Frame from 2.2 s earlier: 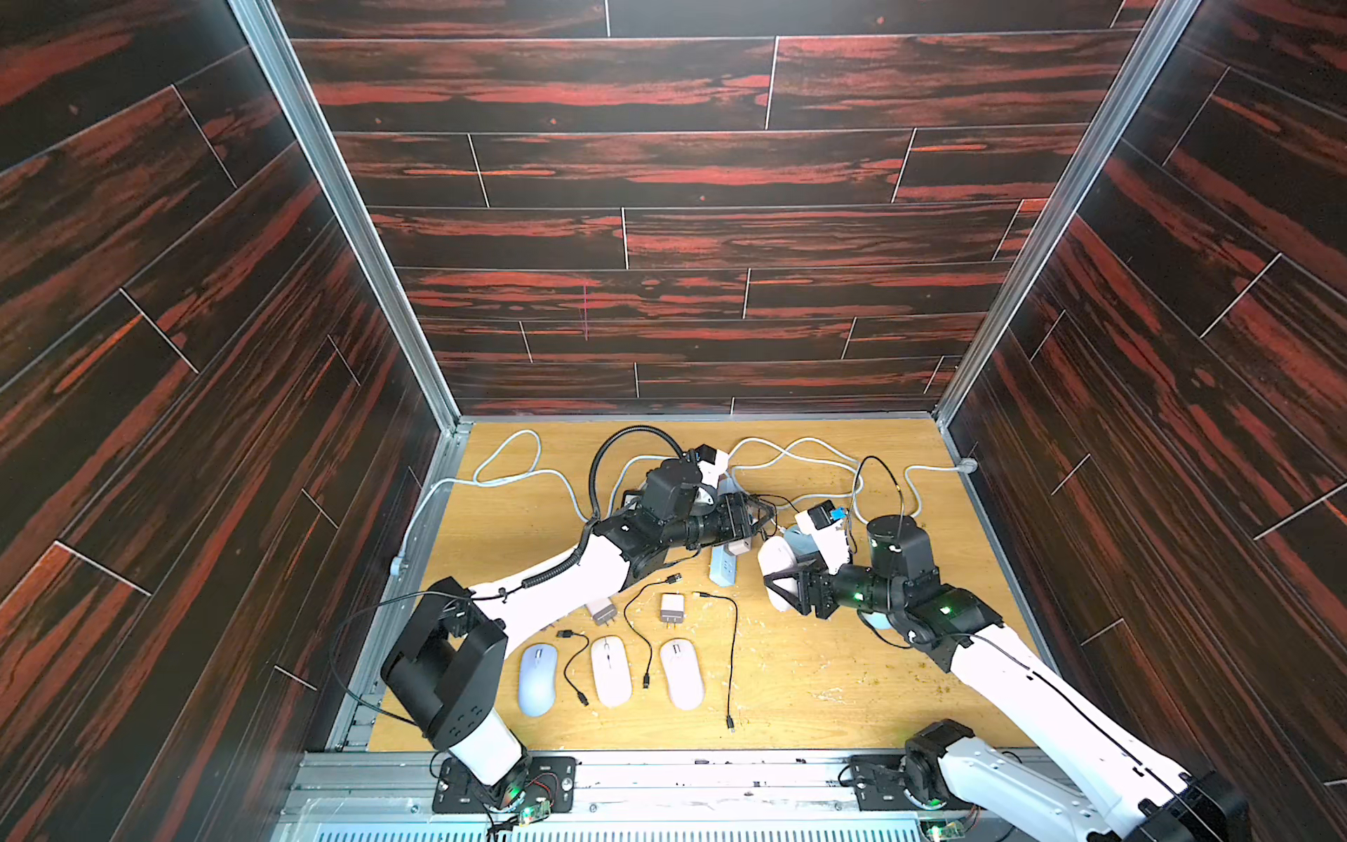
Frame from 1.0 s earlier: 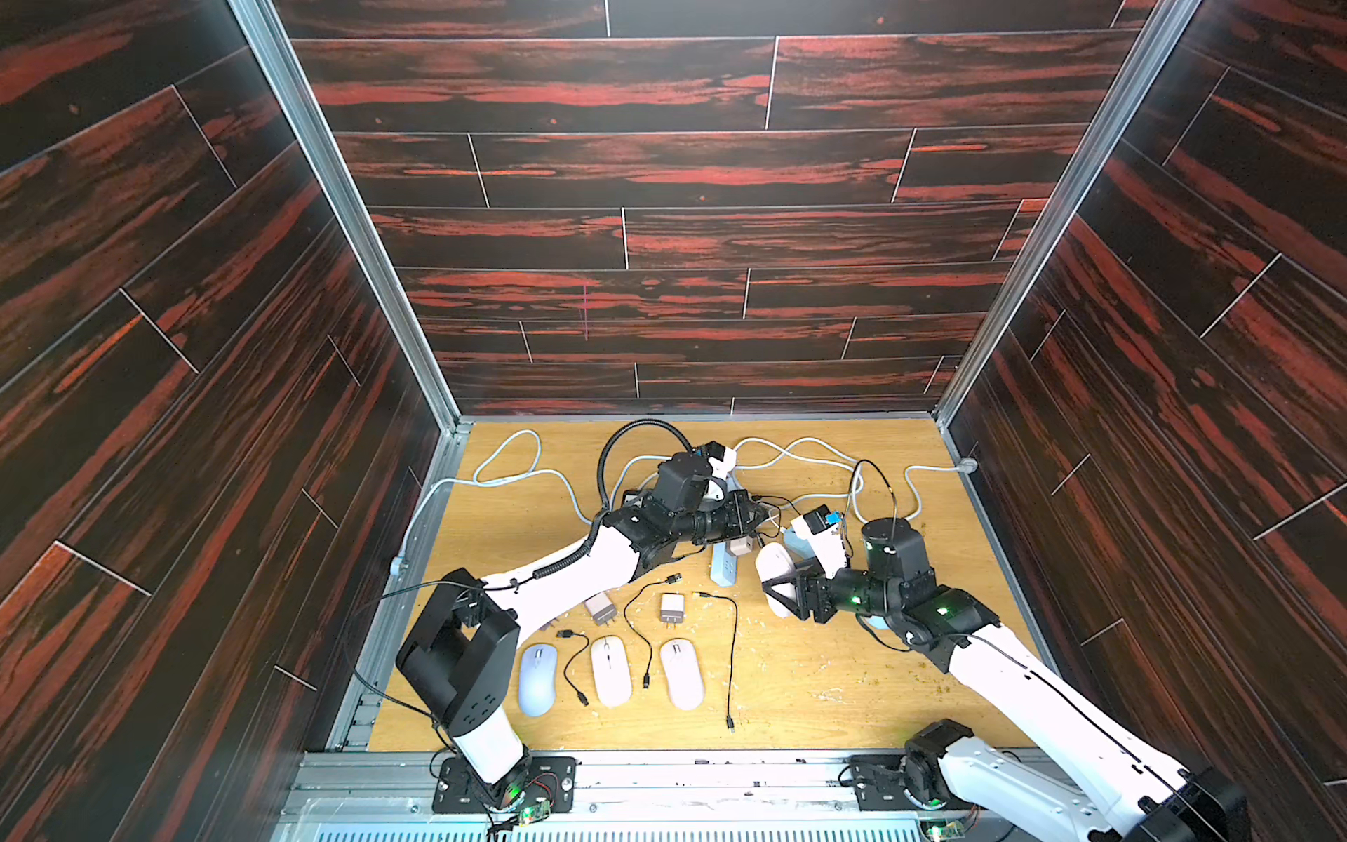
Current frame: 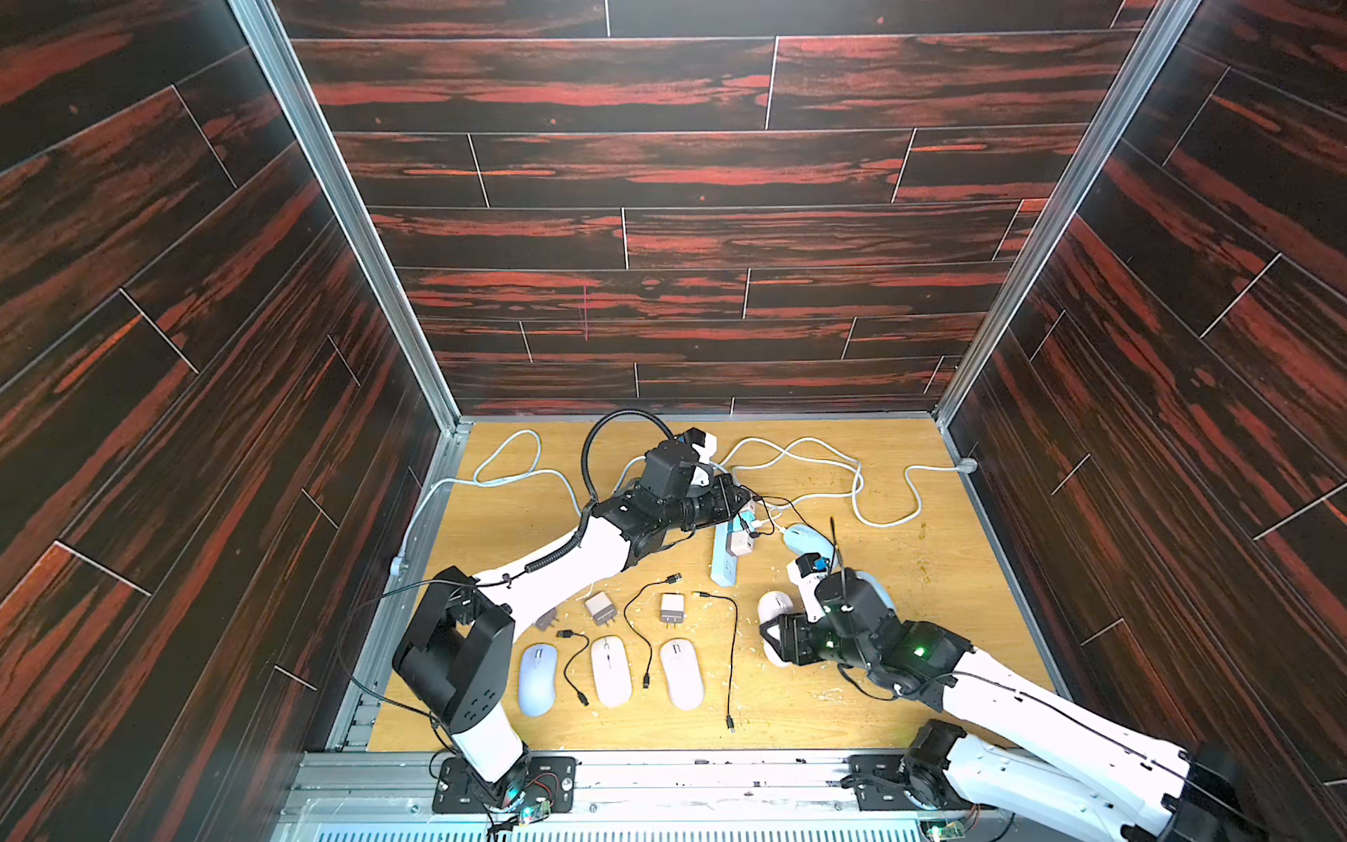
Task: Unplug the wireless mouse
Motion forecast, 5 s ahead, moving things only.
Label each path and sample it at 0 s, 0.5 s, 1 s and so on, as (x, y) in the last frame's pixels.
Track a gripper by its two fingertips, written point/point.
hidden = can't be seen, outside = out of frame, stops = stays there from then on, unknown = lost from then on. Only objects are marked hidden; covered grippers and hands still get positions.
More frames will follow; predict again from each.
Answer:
white wireless mouse: (777, 627) (768, 665) stops
robot's left gripper: (748, 496)/(749, 495) (744, 503)/(746, 502) (742, 504)/(743, 504) (736, 509)/(737, 509) (737, 508)/(738, 508) (734, 515)/(735, 515) (732, 512)/(733, 512) (733, 509)/(734, 508) (733, 509)/(734, 508) (734, 509)/(735, 509) (735, 523)/(738, 522)
robot's right gripper: (762, 625)/(788, 620) (751, 657)/(779, 658) (738, 660)/(766, 661) (733, 660)/(763, 661) (747, 654)/(780, 656) (800, 573)/(821, 580) (755, 558)/(773, 566) (745, 541)/(760, 552) (740, 537)/(749, 545) stops

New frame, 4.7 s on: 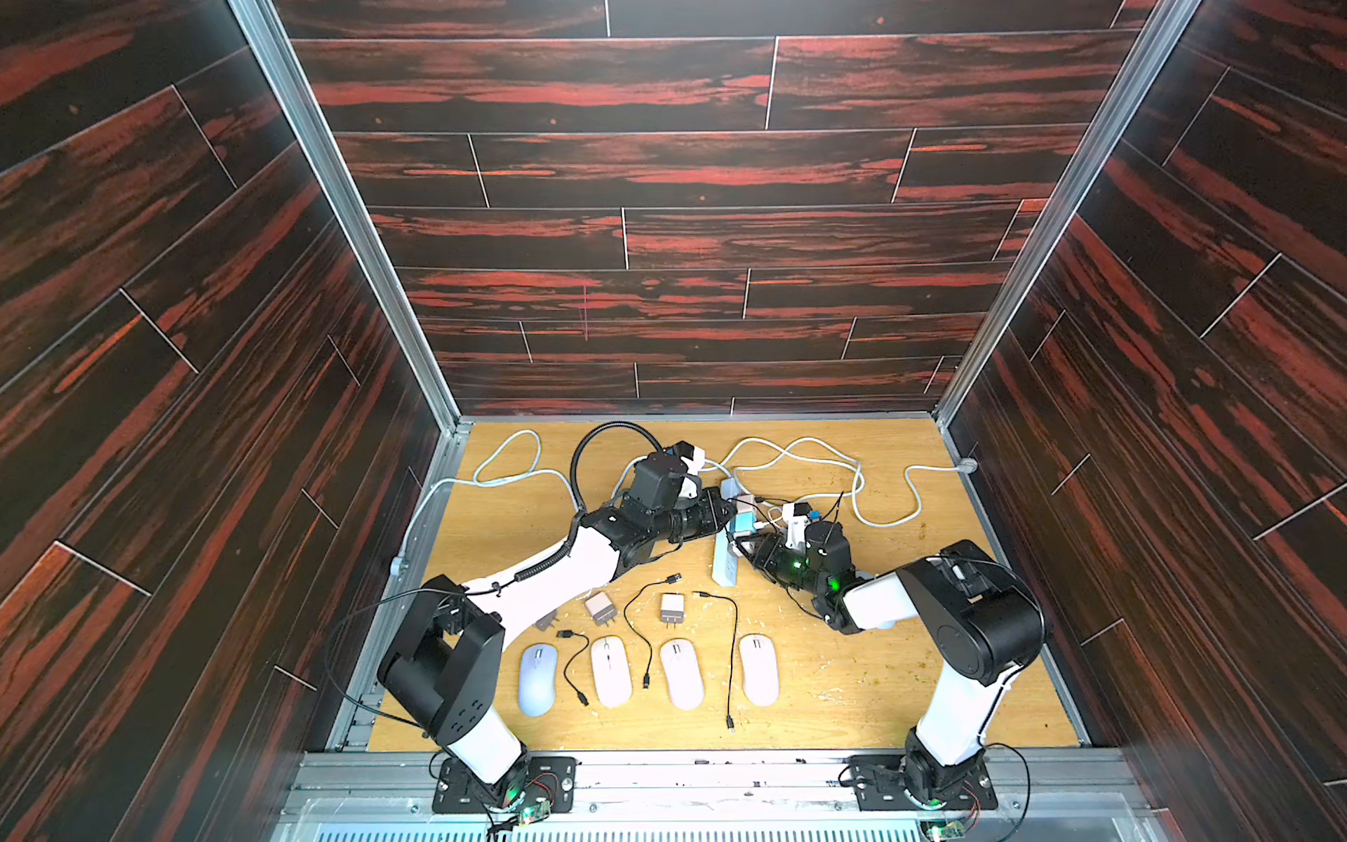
pale pink USB charger: (741, 545) (741, 545) (741, 545) (741, 545) (741, 545) (743, 545) (746, 545) (750, 547) (752, 547) (758, 544) (768, 526)
robot's left gripper: (734, 510)/(735, 509) (725, 544)/(748, 544) (685, 548)/(696, 548) (704, 559)/(716, 560) (704, 564)/(730, 564) (713, 571)/(731, 571) (717, 572)/(730, 570) (721, 575)/(733, 572) (726, 576)/(738, 574) (721, 575)/(733, 573) (708, 563)/(720, 559)
robot's right gripper: (738, 534)/(745, 541) (740, 535)/(745, 541) (740, 535)/(745, 540) (740, 535)/(745, 541) (739, 536)/(744, 541) (738, 535)/(743, 540) (741, 535)/(746, 541) (745, 538)/(751, 544) (749, 539)/(755, 544) (752, 536)/(758, 542) (761, 519)/(769, 523)

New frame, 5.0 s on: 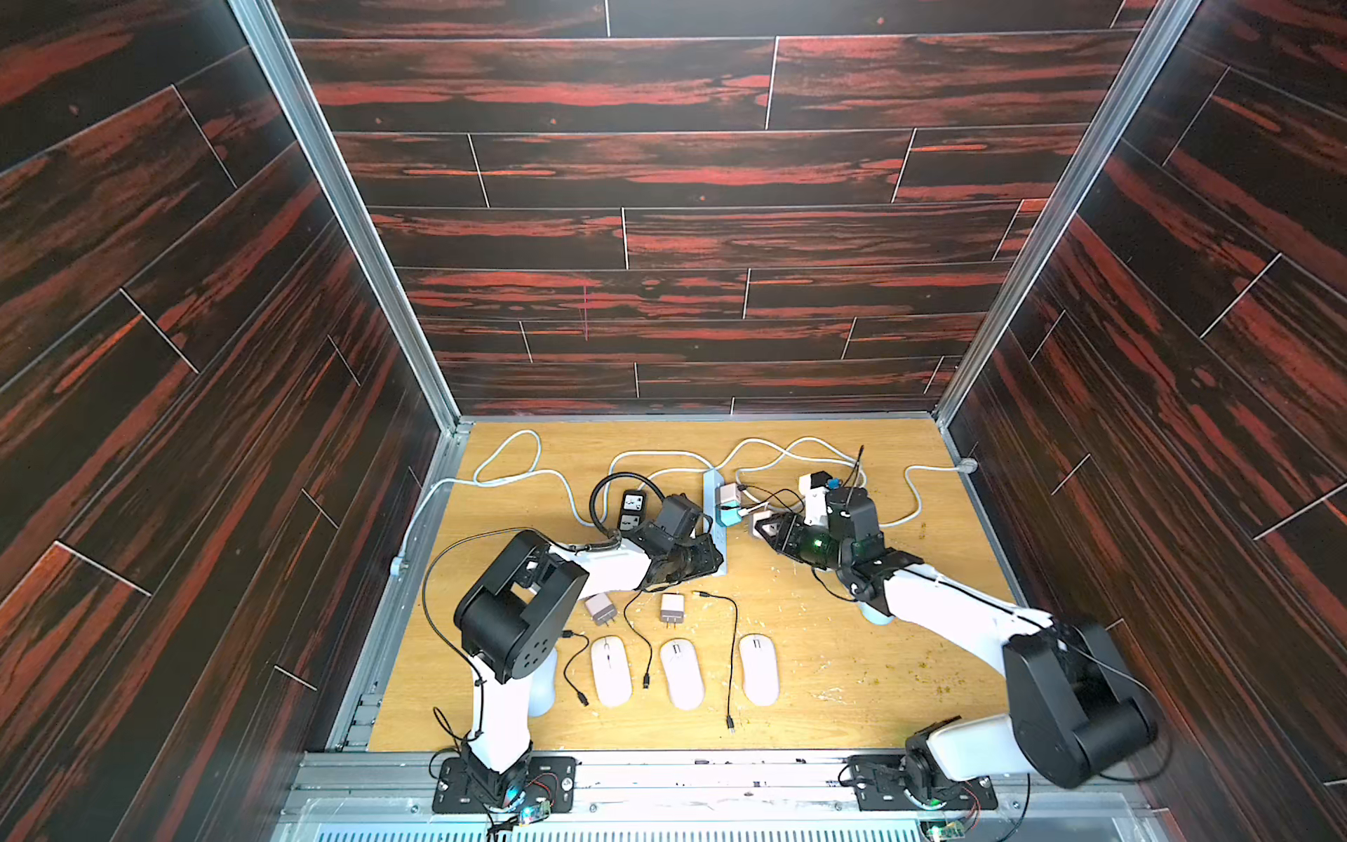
pale pink USB charger: (768, 526) (800, 509) (800, 503) (788, 515) (777, 526) (771, 528) (768, 528) (768, 528) hidden hidden hidden
robot's left gripper: (708, 563)/(720, 559) (695, 558)/(727, 551) (678, 488)/(727, 501) (716, 495)/(743, 549) (742, 503)/(760, 551) (748, 509)/(759, 537) stops
robot's right gripper: (761, 519)/(769, 523) (800, 509)/(812, 511) (800, 505)/(811, 506) (776, 510)/(782, 509) (756, 519)/(762, 518) (749, 523)/(755, 522) (745, 526)/(751, 524) (749, 521)/(759, 518) (764, 508)/(776, 505) stops

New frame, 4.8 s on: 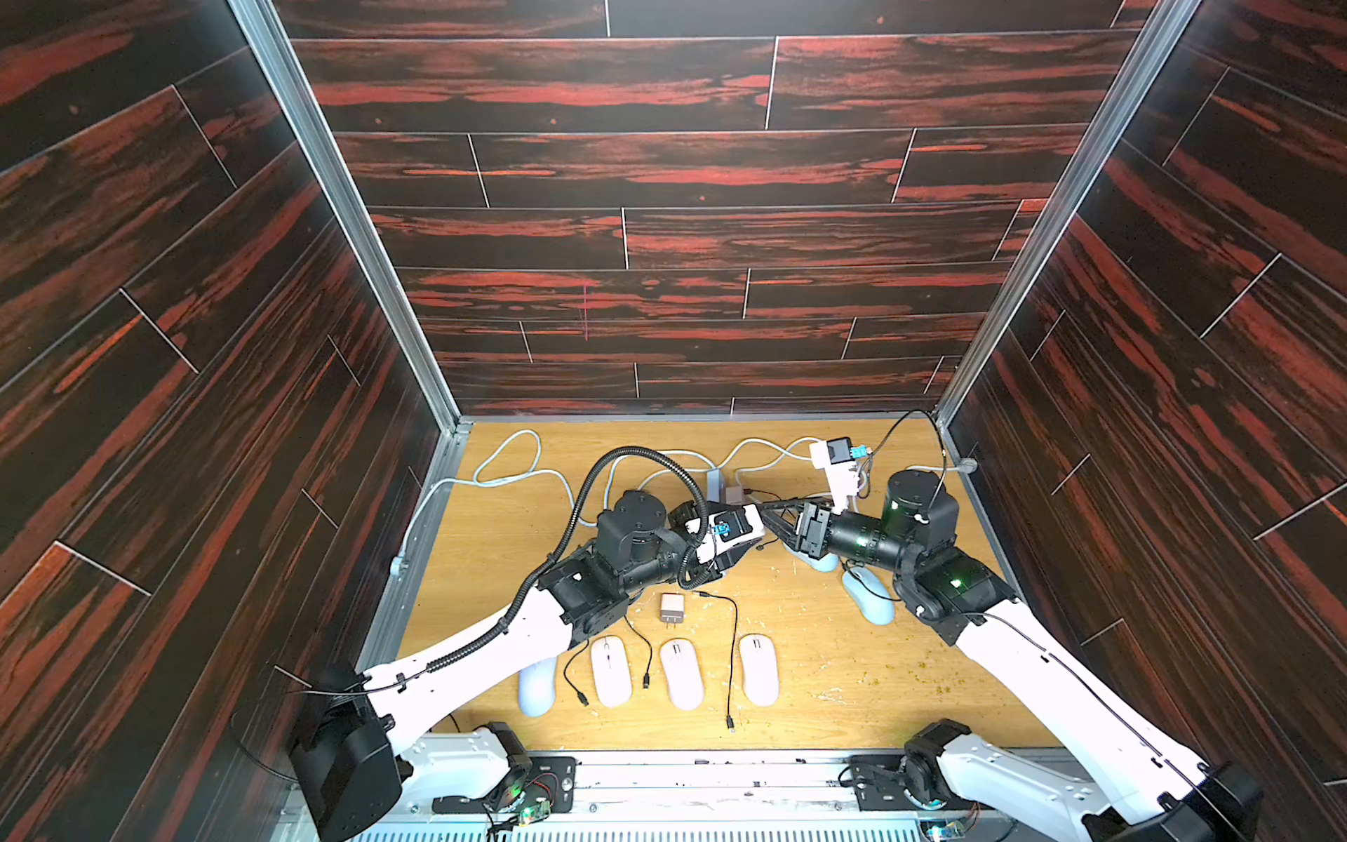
short black USB cable: (779, 516) (784, 518) (788, 519) (789, 512) (792, 504) (805, 502) (808, 504) (809, 505) (808, 505) (800, 507) (777, 512)
robot's left gripper: (748, 511)/(760, 540) (749, 512)/(760, 541) (749, 513)/(760, 541) (741, 524)/(751, 552) (726, 512)/(748, 528) (732, 551)/(757, 552) (734, 589)/(758, 588) (736, 599)/(760, 598) (735, 602)/(770, 600) (728, 545)/(783, 559) (741, 515)/(781, 563)
robot's right gripper: (763, 508)/(771, 504) (764, 505)/(770, 502) (765, 504)/(768, 503) (789, 493)/(792, 492) (819, 505)/(823, 505) (847, 520)/(853, 521) (859, 527)/(865, 529) (860, 530)/(866, 531) (856, 530)/(862, 532) (846, 532)/(852, 534) (792, 508)/(796, 509)

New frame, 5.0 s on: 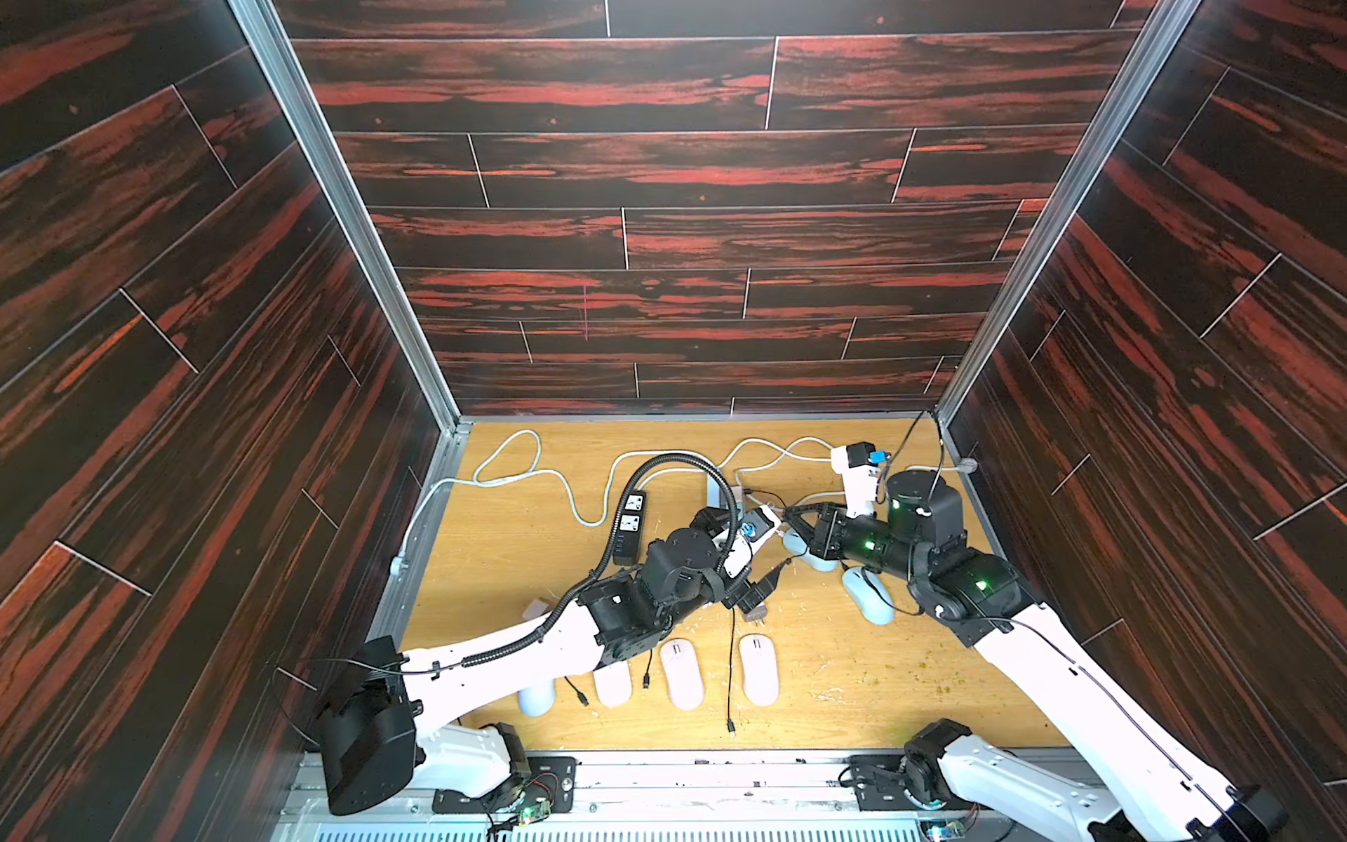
short black USB cable: (777, 512) (775, 515) (774, 518) (763, 515) (764, 510) (761, 515) (757, 520) (754, 526) (775, 541) (796, 579) (797, 617)
robot's left gripper: (740, 515)/(782, 563) (753, 516)/(775, 546) (765, 528)/(767, 530) (746, 521)/(748, 523) (705, 502)/(708, 504) (714, 514)/(716, 517) (718, 517)/(720, 519) (718, 515)/(721, 519) (681, 482)/(718, 510) (641, 486)/(684, 493) (638, 500)/(685, 502)
robot's right gripper: (795, 510)/(799, 510) (775, 515)/(779, 514) (770, 517)/(774, 516) (781, 511)/(799, 506) (806, 501)/(843, 494) (763, 532)/(787, 501) (744, 517)/(755, 500) (749, 504)/(749, 503) (777, 509)/(778, 509) (806, 544)/(806, 544) (802, 605)/(803, 605)

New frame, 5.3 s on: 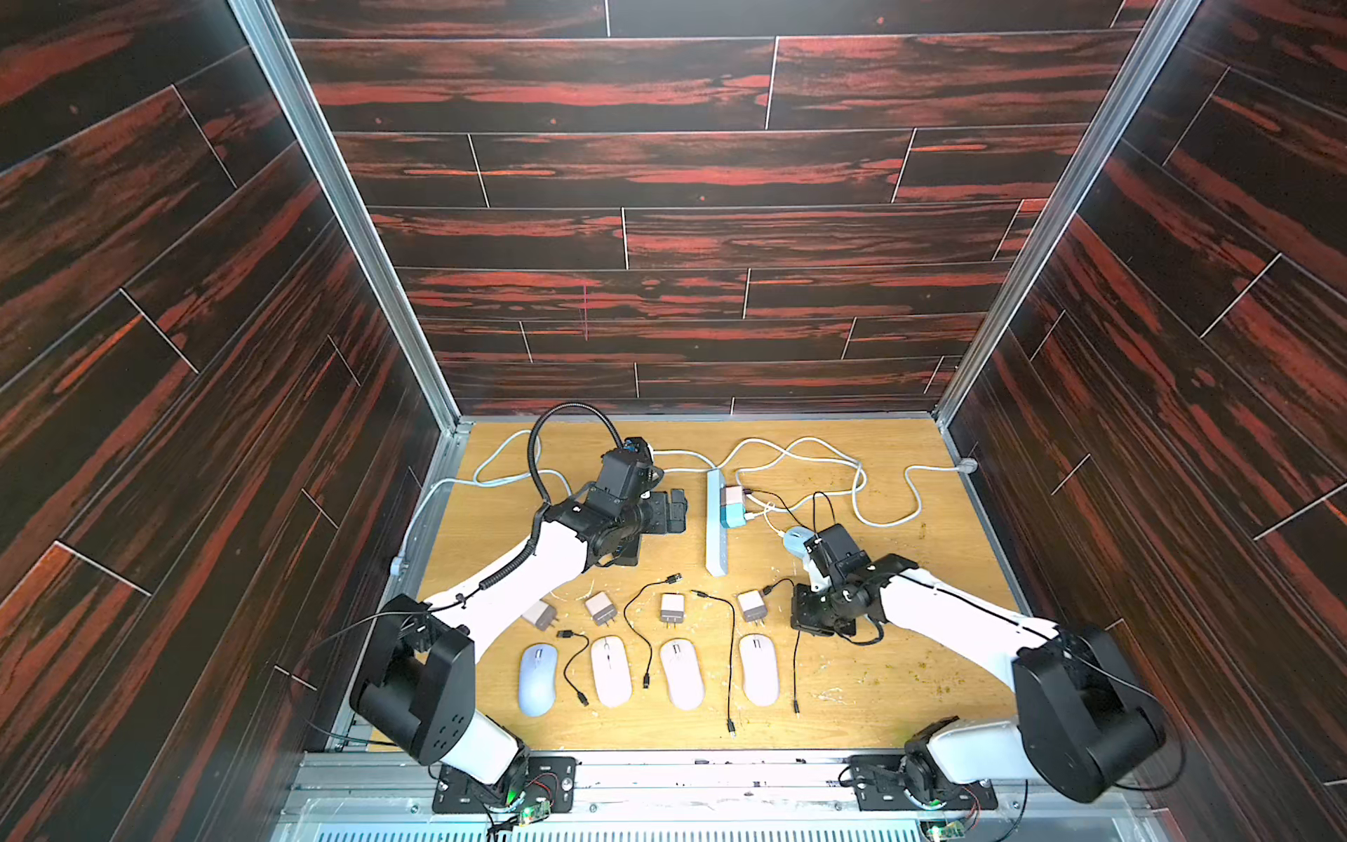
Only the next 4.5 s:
robot's left gripper: (635, 505)/(685, 505) (645, 514)/(693, 512) (655, 514)/(702, 513) (710, 538)/(757, 549) (694, 529)/(742, 538) (671, 527)/(719, 529) (659, 518)/(703, 511) (661, 523)/(705, 515) (646, 517)/(686, 497) (688, 521)/(718, 500)
robot's right gripper: (795, 618)/(796, 618) (781, 625)/(782, 625) (783, 609)/(810, 615) (827, 564)/(879, 579) (802, 536)/(848, 541) (786, 529)/(829, 528) (774, 554)/(808, 549) stops

